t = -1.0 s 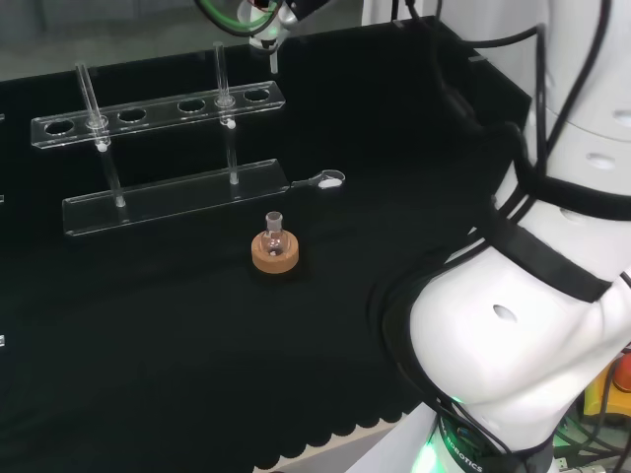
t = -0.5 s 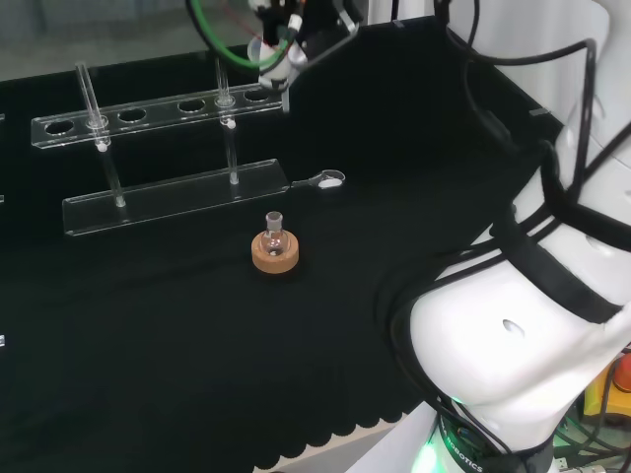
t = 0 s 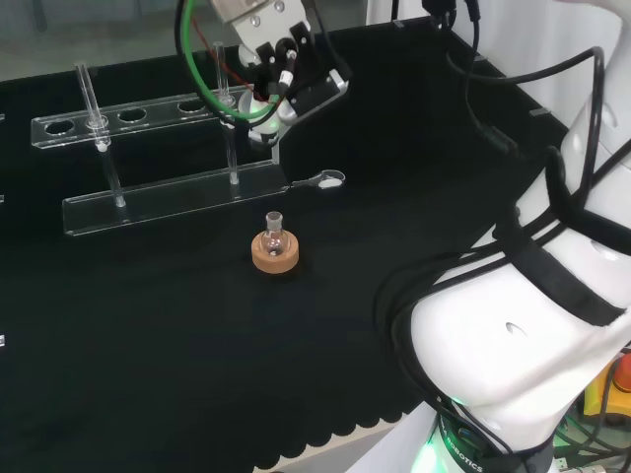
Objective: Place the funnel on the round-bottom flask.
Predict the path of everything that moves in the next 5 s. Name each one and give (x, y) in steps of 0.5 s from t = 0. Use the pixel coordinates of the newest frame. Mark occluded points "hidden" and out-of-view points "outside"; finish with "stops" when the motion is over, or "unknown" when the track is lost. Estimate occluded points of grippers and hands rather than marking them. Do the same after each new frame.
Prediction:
translucent plastic funnel: (279, 124) (274, 159) (276, 170) (277, 177) (277, 181) (280, 182) (281, 186) (282, 191) (280, 194) stops
robot's hand: (267, 115) (261, 149) (262, 164) (265, 169) (263, 171) (268, 174) (268, 179) (268, 184) stops

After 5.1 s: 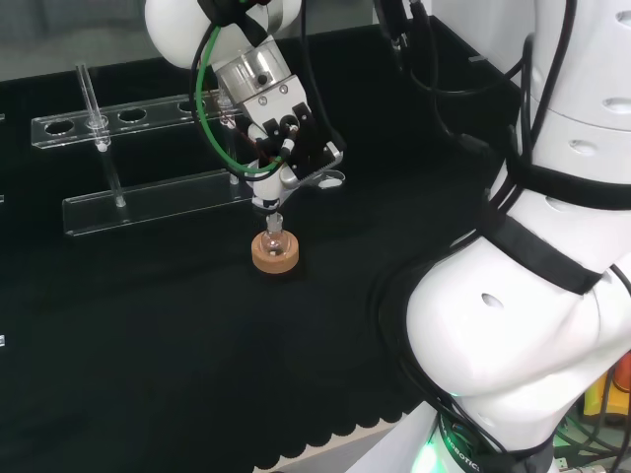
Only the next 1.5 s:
robot's hand: (275, 187) (273, 186) (258, 185) (256, 157)

